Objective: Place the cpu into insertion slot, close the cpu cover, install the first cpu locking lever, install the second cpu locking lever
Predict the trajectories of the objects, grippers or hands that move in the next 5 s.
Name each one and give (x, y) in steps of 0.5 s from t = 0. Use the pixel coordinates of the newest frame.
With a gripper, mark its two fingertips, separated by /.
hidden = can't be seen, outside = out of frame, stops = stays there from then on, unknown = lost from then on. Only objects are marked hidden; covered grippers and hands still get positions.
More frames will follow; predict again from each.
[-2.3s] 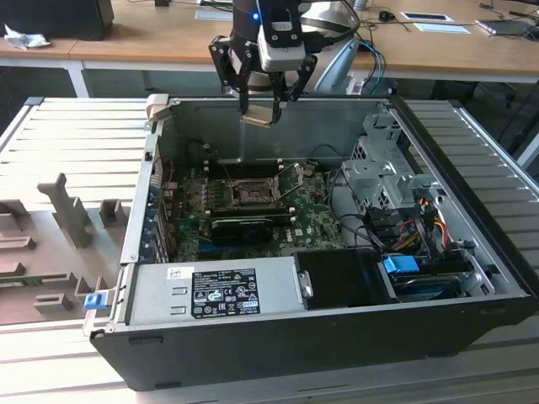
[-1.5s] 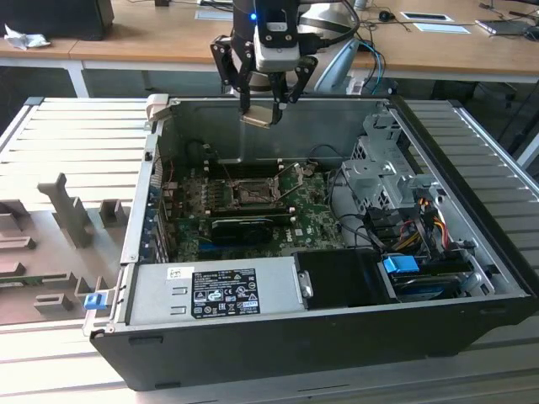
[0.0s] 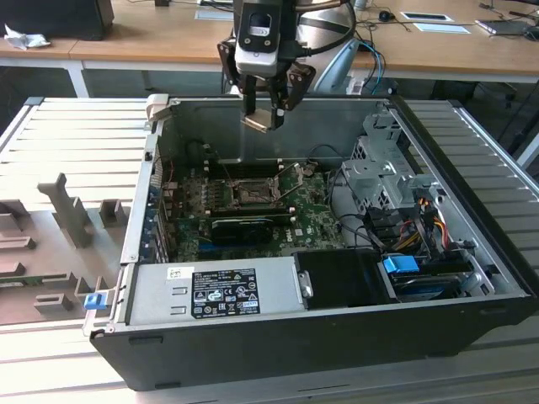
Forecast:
gripper: (275, 132)/(251, 121) (275, 135)/(252, 123) (275, 138)/(251, 126) (274, 139)/(252, 127) (275, 141)/(254, 128) (275, 142)/(255, 128) stops

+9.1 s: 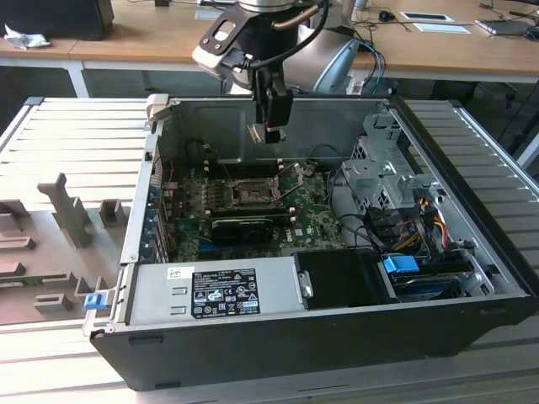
silver CPU chip: (266, 133) (267, 135) (267, 137) (267, 143) (266, 148) (266, 150) (266, 151) (266, 153) stops
gripper: (271, 148)/(264, 131) (270, 149)/(264, 132) (270, 154)/(264, 136) (269, 160)/(264, 142) (269, 165)/(264, 147) (268, 166)/(264, 148) (268, 168)/(265, 150) stops

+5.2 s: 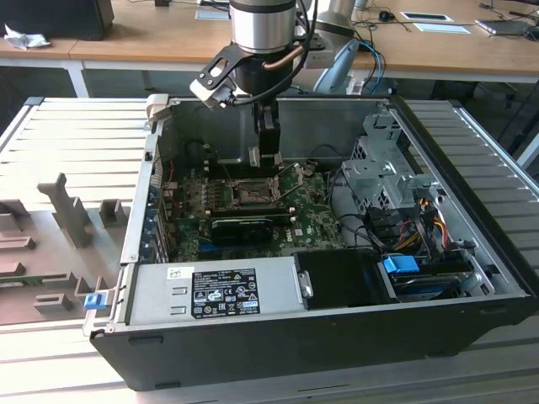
silver CPU chip: (265, 156) (265, 157) (265, 157) (265, 158) (265, 158) (264, 161) (263, 165) (262, 170) (261, 175) (259, 179) (258, 182)
gripper: (267, 172)/(264, 154) (267, 173)/(264, 155) (267, 174)/(264, 156) (267, 174)/(264, 156) (267, 175)/(264, 157) (265, 177)/(263, 160) (264, 183)/(262, 165) (263, 187)/(260, 169) (262, 191)/(259, 173) (259, 195)/(256, 177) (256, 200)/(253, 182)

